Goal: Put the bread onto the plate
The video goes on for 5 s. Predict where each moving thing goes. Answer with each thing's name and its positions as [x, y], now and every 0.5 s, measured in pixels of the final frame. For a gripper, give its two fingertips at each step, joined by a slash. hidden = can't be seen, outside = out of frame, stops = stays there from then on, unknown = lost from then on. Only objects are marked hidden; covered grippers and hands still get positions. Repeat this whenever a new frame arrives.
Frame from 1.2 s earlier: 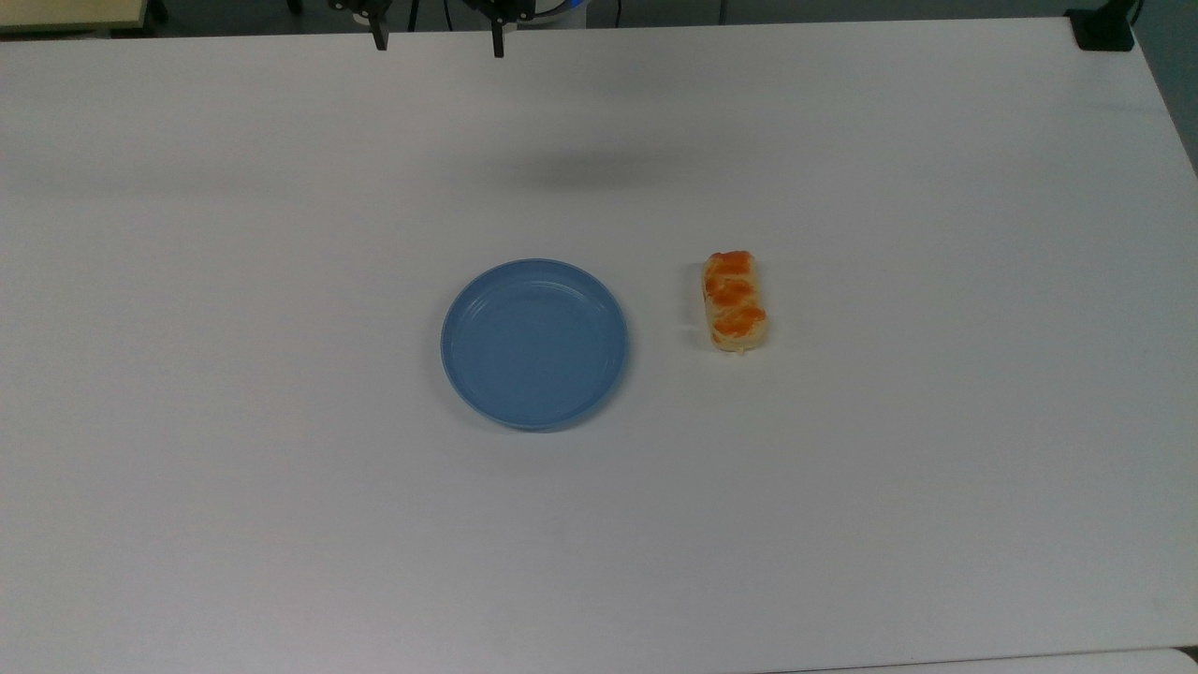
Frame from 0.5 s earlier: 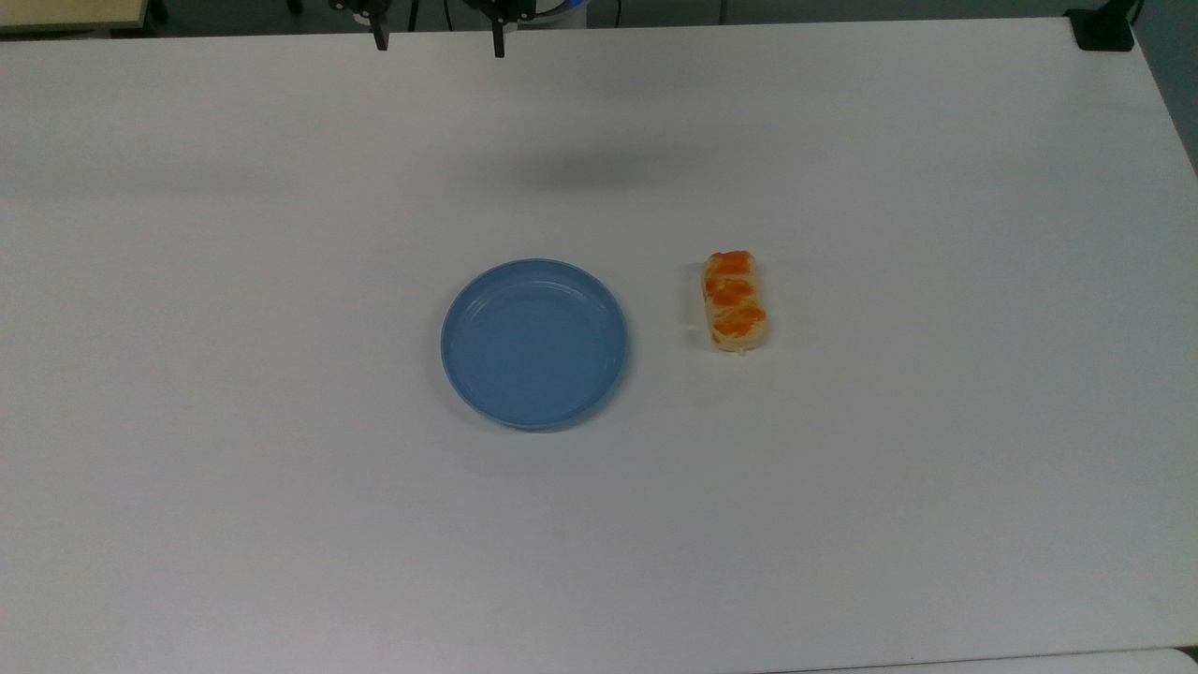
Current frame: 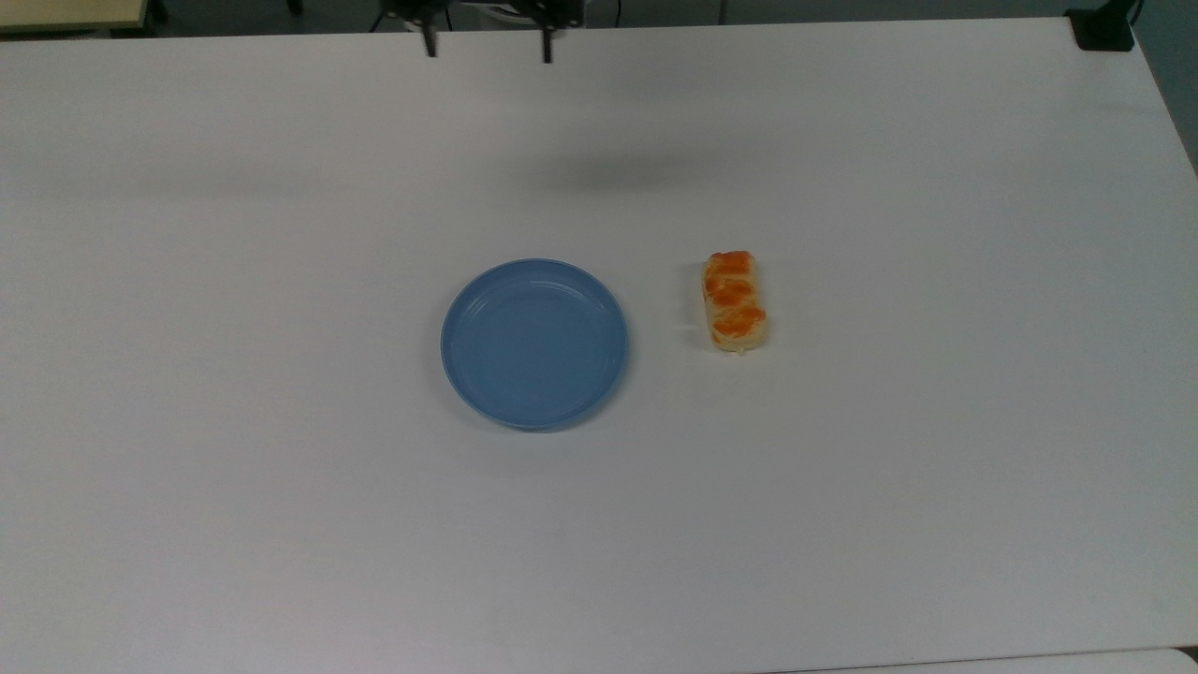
toasted bread roll: [734, 301] [734, 301] [734, 301] [734, 301] [736, 301] [671, 296] [557, 303] [527, 334] stops
gripper: [442, 50]/[545, 56] [621, 152]/[714, 149] [681, 250]/[763, 246] [705, 285]/[783, 281] [721, 297]/[745, 296] [683, 276]/[705, 275] [527, 292]/[552, 290] [505, 332]/[557, 328] [489, 334]/[571, 329] [440, 150]/[541, 155] [406, 50]/[512, 60]

